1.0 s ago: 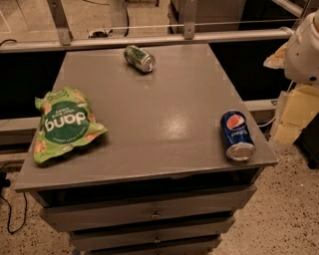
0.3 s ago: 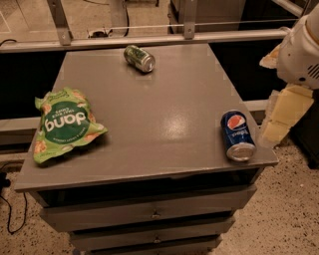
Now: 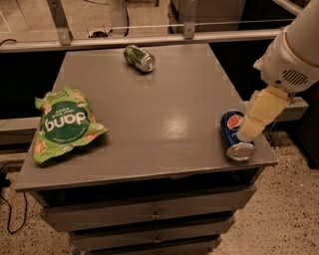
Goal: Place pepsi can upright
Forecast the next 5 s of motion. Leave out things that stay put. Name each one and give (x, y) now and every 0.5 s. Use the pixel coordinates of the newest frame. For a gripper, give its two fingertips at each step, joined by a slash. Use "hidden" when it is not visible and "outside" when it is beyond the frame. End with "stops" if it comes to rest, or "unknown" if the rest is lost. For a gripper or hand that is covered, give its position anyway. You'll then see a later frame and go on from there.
blue pepsi can: (238, 135) (238, 135) (238, 135) (238, 135) (238, 135) (234, 132) (231, 129) (225, 119) (214, 96) (210, 90) (210, 94)
robot gripper: (243, 137)/(255, 66) (224, 127)/(255, 80) (220, 125)/(259, 94) (213, 125)/(263, 103) (205, 125)/(267, 113) (206, 122)/(256, 111) (208, 119)/(245, 108) (205, 110)/(234, 99) (194, 86)/(219, 76) (192, 80)/(210, 67) (193, 87)/(208, 70)

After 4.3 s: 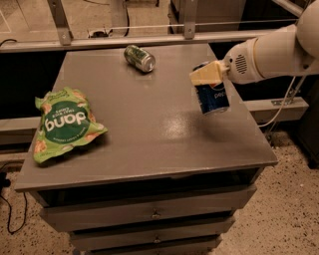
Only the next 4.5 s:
blue pepsi can: (210, 89) (210, 93) (209, 96) (210, 100) (212, 103) (215, 106) stops
robot gripper: (191, 78)/(211, 66) (193, 85)/(209, 69) (194, 92)/(206, 72) (197, 98)/(206, 75) (200, 101)/(210, 78) (204, 104)/(214, 81) (208, 113)/(219, 81) (211, 124)/(226, 81) (227, 132)/(248, 77) (263, 123)/(284, 60)

